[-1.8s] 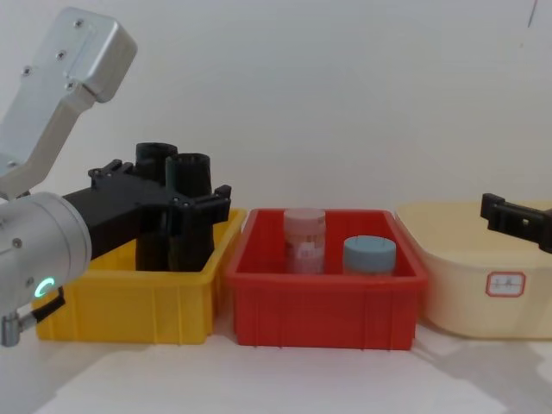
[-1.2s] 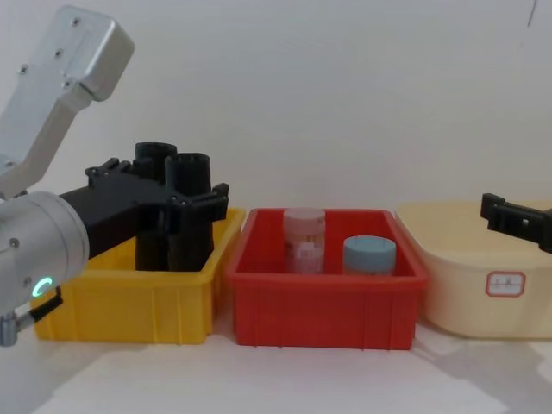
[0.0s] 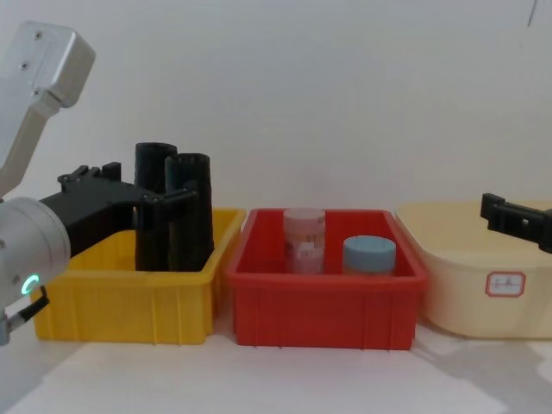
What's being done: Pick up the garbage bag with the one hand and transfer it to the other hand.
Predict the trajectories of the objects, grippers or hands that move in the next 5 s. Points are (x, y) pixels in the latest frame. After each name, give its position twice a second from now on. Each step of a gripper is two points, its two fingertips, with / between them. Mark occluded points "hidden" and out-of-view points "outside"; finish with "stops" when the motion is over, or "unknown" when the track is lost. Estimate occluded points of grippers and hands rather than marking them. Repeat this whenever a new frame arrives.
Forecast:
black garbage bag roll: (191, 233) (191, 233) (191, 233) (189, 218) (192, 180) (225, 116) (300, 79) (396, 85) (443, 99) (464, 103) (470, 104)
robot's left gripper: (125, 168)/(197, 188) (146, 165)/(213, 182) (163, 163)/(225, 176) (174, 154)/(211, 159) (178, 102)/(207, 104) (212, 20)/(238, 22) outside outside outside (473, 2)/outside (479, 3)/outside
robot's right gripper: (483, 198)/outside (483, 198)/outside (483, 198)/outside (483, 198)/outside (483, 197)/outside (483, 197)/outside (483, 197)/outside (483, 197)/outside (483, 197)/outside (479, 193)/outside (445, 169)/(523, 155)

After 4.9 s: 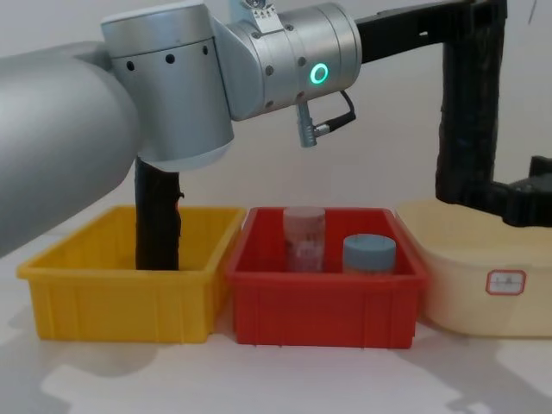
robot's left gripper: (478, 2)/outside (480, 3)/(509, 0) (481, 3)/outside (481, 2)/outside (481, 2)/outside (466, 4)/outside (459, 5)/outside stops
robot's right gripper: (452, 172)/(530, 159) (427, 163)/(503, 148) (414, 154)/(488, 140) (423, 148)/(470, 141) (426, 146)/(465, 141) (427, 146)/(466, 141) (455, 146)/(494, 141) (527, 149)/outside outside outside (544, 98)/outside

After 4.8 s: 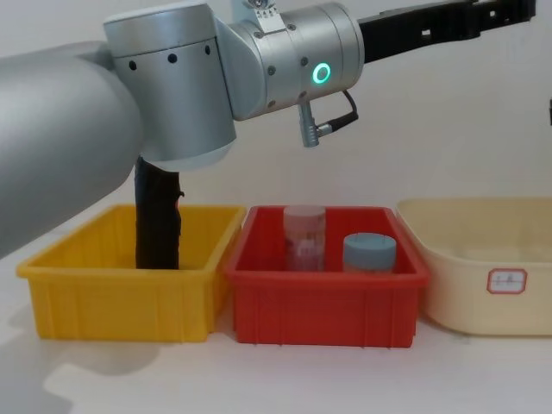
robot's left gripper: (458, 5)/outside outside outside outside outside outside stops
robot's right gripper: outside (520, 118)/outside (457, 157)/(524, 136) (389, 187)/(455, 165) (342, 215)/(407, 190) (335, 231)/(400, 207) (346, 246)/(410, 224) (341, 254)/(404, 232) (333, 253)/(396, 231) (329, 251)/(391, 229) (333, 245)/(388, 227)

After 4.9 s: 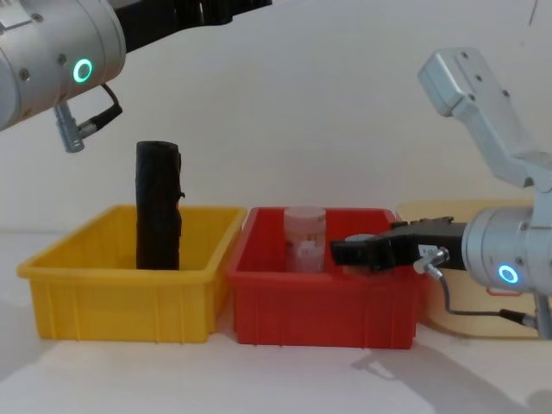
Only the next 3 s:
jar with blue lid: (368, 277) (372, 277) (394, 214) (416, 152) (449, 163) (490, 224) (515, 260)
robot's right gripper: (331, 245)/(390, 226) (343, 249)/(384, 235) (347, 222)/(389, 210) (373, 119)/(417, 111) (433, 94)/(478, 87) (453, 159)/(497, 146) (463, 190)/(527, 169)

